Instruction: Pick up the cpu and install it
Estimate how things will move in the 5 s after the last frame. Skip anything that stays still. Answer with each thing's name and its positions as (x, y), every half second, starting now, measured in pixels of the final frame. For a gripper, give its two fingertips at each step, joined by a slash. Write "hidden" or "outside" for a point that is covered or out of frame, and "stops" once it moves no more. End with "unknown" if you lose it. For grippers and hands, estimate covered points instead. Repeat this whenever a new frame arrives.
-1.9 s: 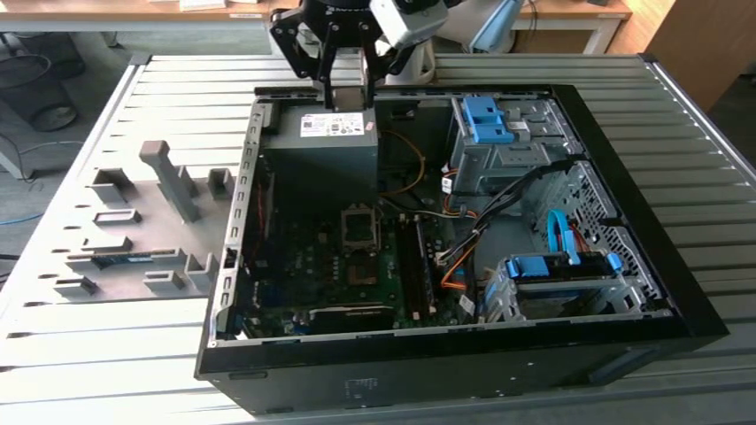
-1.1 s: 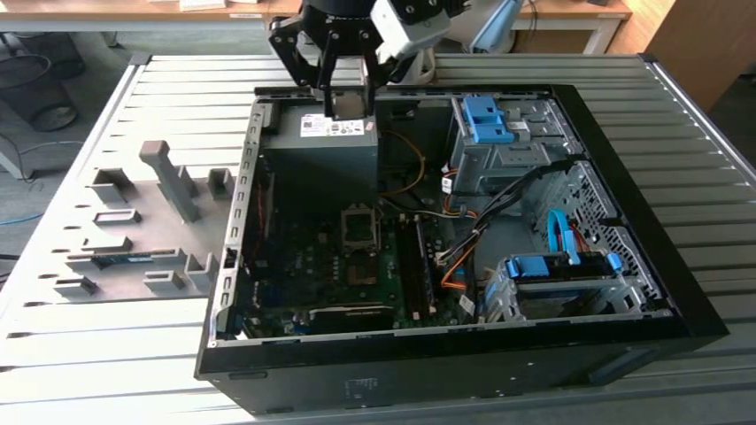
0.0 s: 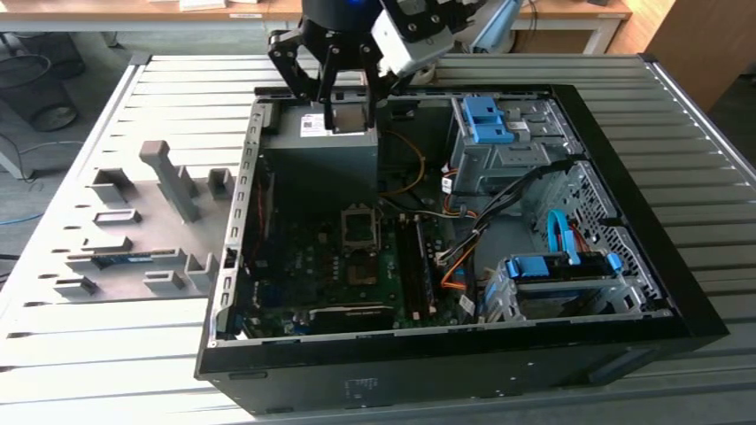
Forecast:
square silver CPU: (348, 118) (348, 123) (348, 127) (349, 130) (350, 133) (350, 136) (350, 139) (350, 142) (350, 146) (350, 149) (351, 155)
gripper: (368, 124)/(333, 126) (368, 128)/(333, 130) (368, 132)/(333, 134) (368, 136)/(333, 138) (369, 138)/(333, 141) (369, 141)/(333, 144) (369, 144)/(334, 146) (369, 147)/(334, 149) (369, 150)/(334, 152) (369, 154)/(334, 157) (369, 159)/(335, 161)

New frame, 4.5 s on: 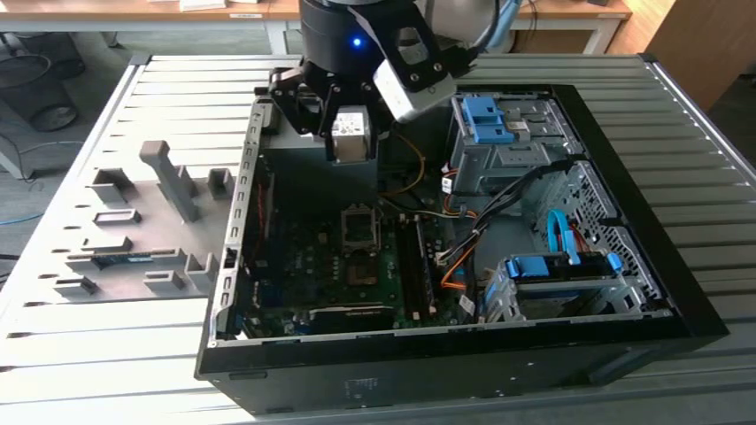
square silver CPU: (350, 149) (351, 155) (352, 161) (353, 166) (355, 172) (358, 174) (360, 177) (363, 179) (363, 182) stops
gripper: (369, 154)/(334, 157) (369, 159)/(335, 161) (370, 166)/(335, 168) (371, 172)/(337, 174) (375, 176)/(341, 179) (379, 179)/(346, 182) (380, 181)/(347, 184) (381, 184)/(348, 186) stops

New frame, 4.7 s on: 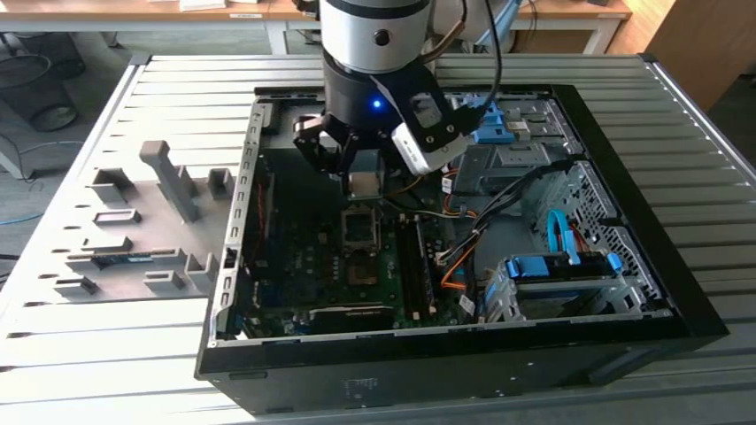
square silver CPU: (365, 184) (367, 186) (368, 187) (370, 188) (372, 190) (373, 193) (375, 197) (376, 201) (377, 206) (377, 211) (377, 214)
gripper: (382, 188)/(350, 190) (384, 189)/(351, 192) (385, 191)/(353, 193) (387, 192)/(355, 195) (389, 193)/(357, 196) (391, 195)/(360, 198) (393, 199)/(361, 201) (394, 203)/(363, 206) (394, 209)/(363, 212) (393, 214)/(363, 216) (393, 216)/(363, 219)

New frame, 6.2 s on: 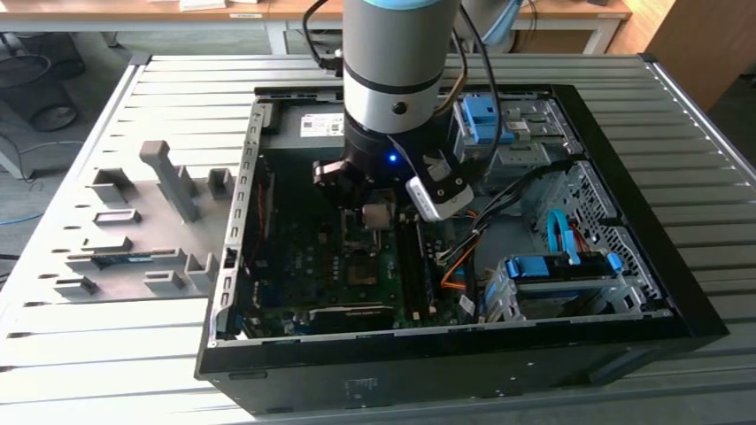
square silver CPU: (377, 216) (376, 218) (376, 219) (376, 220) (376, 221) (376, 223) (376, 226) (373, 231) (371, 236) (369, 243) (368, 249)
gripper: (393, 219)/(363, 222) (393, 220)/(363, 223) (393, 222)/(363, 224) (393, 223)/(363, 226) (393, 224)/(363, 226) (393, 225)/(363, 228) (393, 229)/(363, 232) (392, 234)/(362, 237) (390, 239)/(361, 242) (392, 243)/(363, 244) (388, 253)/(359, 255)

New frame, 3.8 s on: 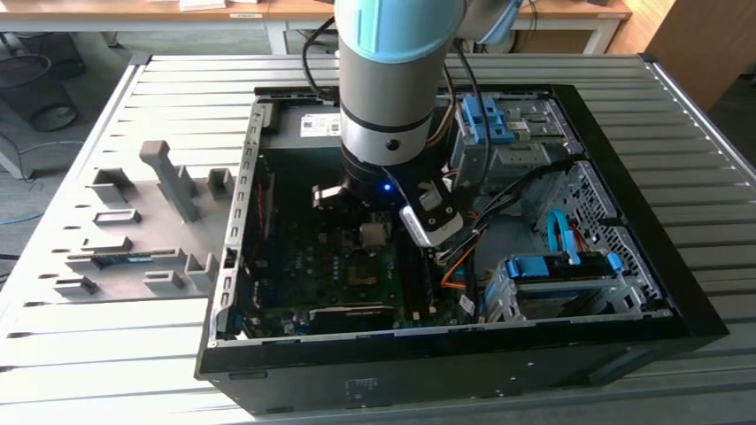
square silver CPU: (372, 234) (370, 240) (368, 247) (366, 253) (365, 259) (364, 262) (364, 264) stops
gripper: (390, 237)/(361, 240) (391, 241)/(362, 243) (389, 247)/(360, 249) (386, 260)/(356, 261) (382, 263)/(353, 265) (382, 266)/(353, 266) (382, 266)/(353, 269) stops

